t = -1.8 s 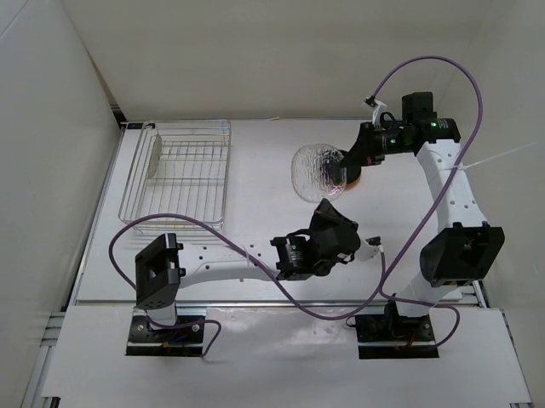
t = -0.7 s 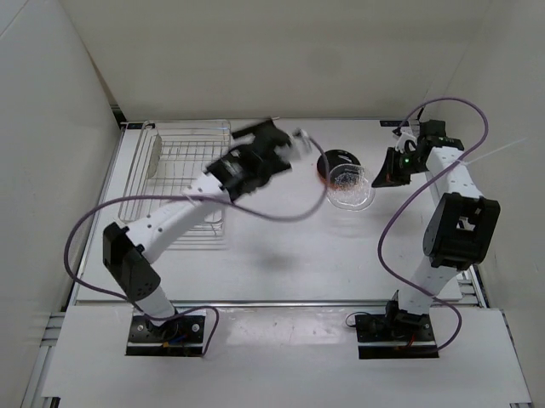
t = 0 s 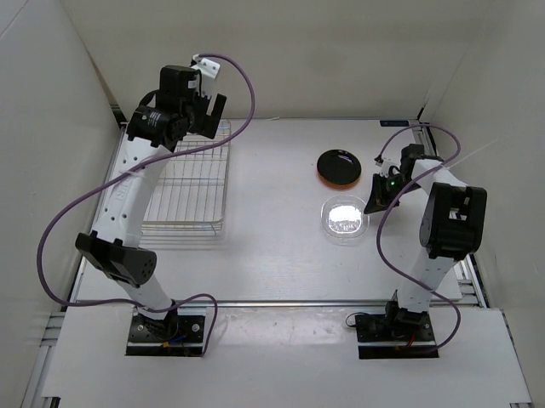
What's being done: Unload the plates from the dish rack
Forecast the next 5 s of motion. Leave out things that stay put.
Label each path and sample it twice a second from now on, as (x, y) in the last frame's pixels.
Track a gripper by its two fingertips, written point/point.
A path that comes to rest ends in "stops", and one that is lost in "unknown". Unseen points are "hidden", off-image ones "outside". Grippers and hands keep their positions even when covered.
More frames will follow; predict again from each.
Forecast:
smoky tinted glass plate: hidden hidden (154, 157) (154, 157) (154, 157) (154, 157) (153, 157) (153, 152) (178, 134) (243, 151) (294, 178)
robot's left gripper: (180, 112)/(211, 124) (176, 116)/(208, 128) (172, 127)/(203, 138) (136, 133)/(165, 134) (149, 150)/(171, 146) (155, 147)/(165, 145) (159, 150)/(159, 149) (159, 148)/(160, 147) (171, 126)/(172, 126) (262, 167)/(262, 168) (302, 198)/(302, 199)
robot's right gripper: (366, 212)/(366, 212) (363, 208)/(363, 208) (357, 206)/(368, 208) (378, 174)/(404, 172) (377, 186)/(403, 183) (377, 186)/(403, 183) (375, 191)/(401, 188) (374, 192)/(400, 190) (374, 192)/(400, 190) (366, 155)/(385, 155) (332, 177)/(348, 172)

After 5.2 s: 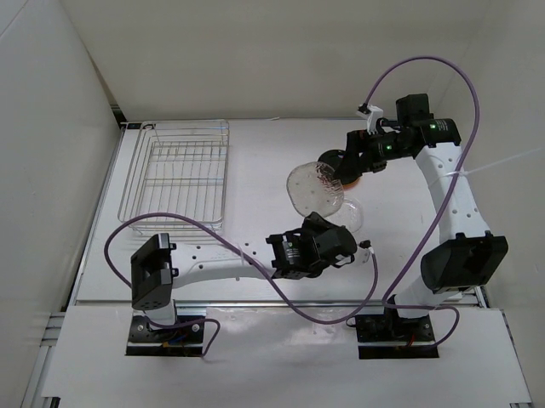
smoky tinted glass plate: (315, 190) (321, 182) (325, 177) (330, 175) (357, 185) (348, 197) (342, 205) (341, 209) stops
robot's left gripper: (315, 214)/(315, 214) (322, 208)/(322, 208) (327, 203)/(327, 204) (316, 183)/(313, 211) (217, 97)/(242, 118) (199, 114)/(228, 126) (199, 120)/(228, 131) (200, 122)/(228, 134) (199, 124)/(227, 135) (157, 156)/(185, 158) (131, 173)/(159, 170)
robot's right gripper: (333, 176)/(349, 172) (334, 180)/(349, 176) (343, 175)/(343, 175) (354, 170)/(354, 170) (377, 194)/(377, 194) (367, 203)/(367, 203) (362, 212)/(362, 212) (360, 214)/(361, 215) (351, 208)/(373, 217) (394, 181)/(421, 187) (421, 180)/(454, 185)

